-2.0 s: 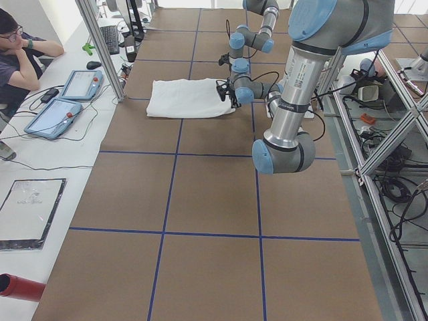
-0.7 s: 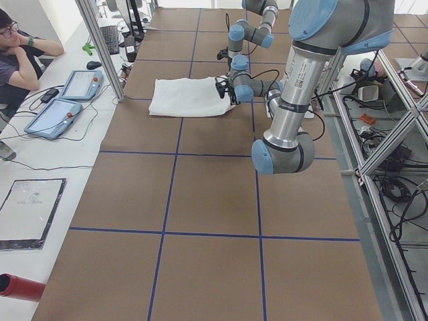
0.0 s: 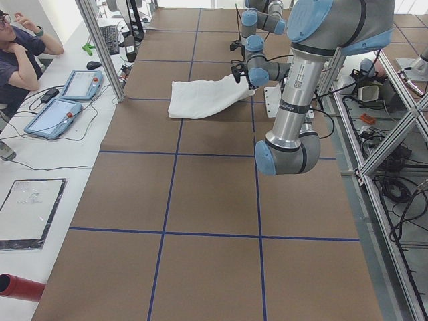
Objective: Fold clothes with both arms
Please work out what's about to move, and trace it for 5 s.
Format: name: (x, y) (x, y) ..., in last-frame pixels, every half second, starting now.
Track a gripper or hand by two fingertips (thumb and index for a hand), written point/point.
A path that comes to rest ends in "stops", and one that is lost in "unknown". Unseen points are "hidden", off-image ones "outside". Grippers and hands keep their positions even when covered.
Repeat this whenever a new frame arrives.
white cloth: (208, 98) (221, 98) (218, 98) (215, 99) (212, 100) (211, 101) (210, 101) (208, 101) (205, 102) stops
human hand on the left: (9, 47)/(5, 49) (11, 46)/(8, 47) (14, 44)/(11, 46) (16, 41)/(15, 40) (18, 38)/(20, 34) (19, 36)/(22, 32) (19, 36)/(23, 32) (17, 39)/(22, 35) (13, 47)/(18, 42) (13, 49)/(18, 45) (13, 50)/(19, 46)
human hand on the right: (17, 21)/(14, 14) (15, 19)/(11, 15) (16, 16)/(12, 13) (19, 22)/(15, 20) (22, 29)/(18, 29) (23, 32)/(19, 33) (23, 32)/(19, 33) (23, 34)/(19, 38) (22, 39)/(19, 46) (23, 42)/(20, 49) (23, 45)/(20, 51)
robot's left gripper: (251, 89)/(251, 88) (265, 83)/(265, 83) (253, 86)/(252, 86) (236, 88)/(235, 87) (219, 89)/(218, 89) (209, 95)/(209, 94) (204, 99)/(203, 99) (199, 101)/(199, 100) (191, 103)/(190, 100) (190, 108)/(186, 95) (186, 111)/(183, 97)
robot's right gripper: (248, 77)/(248, 76) (258, 70)/(259, 69) (244, 67)/(245, 66) (232, 68)/(233, 68) (222, 69)/(222, 68) (210, 74)/(211, 73) (201, 79)/(202, 78) (199, 81)/(199, 80) (195, 80)/(198, 77) (191, 78)/(198, 72) (199, 86)/(203, 79)

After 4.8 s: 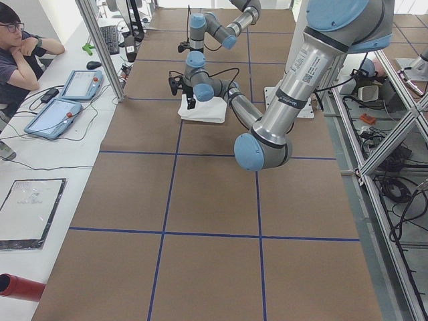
robot's left gripper: (189, 109)/(185, 95) (184, 113)/(182, 98) (184, 114)/(181, 100) (183, 114)/(181, 100) (175, 116)/(174, 102) (155, 140)/(160, 125) (144, 177)/(156, 161) (149, 194)/(162, 177) (159, 209)/(169, 190) (166, 225)/(176, 204) (174, 238)/(184, 215)
robot's right gripper: (194, 80)/(200, 74) (203, 92)/(205, 84) (194, 95)/(194, 85) (184, 94)/(184, 83) (172, 78)/(173, 69) (170, 45)/(169, 37) (184, 22)/(182, 15) (194, 16)/(192, 10) (198, 16)/(196, 10) (200, 14)/(200, 9) (203, 13)/(203, 9)

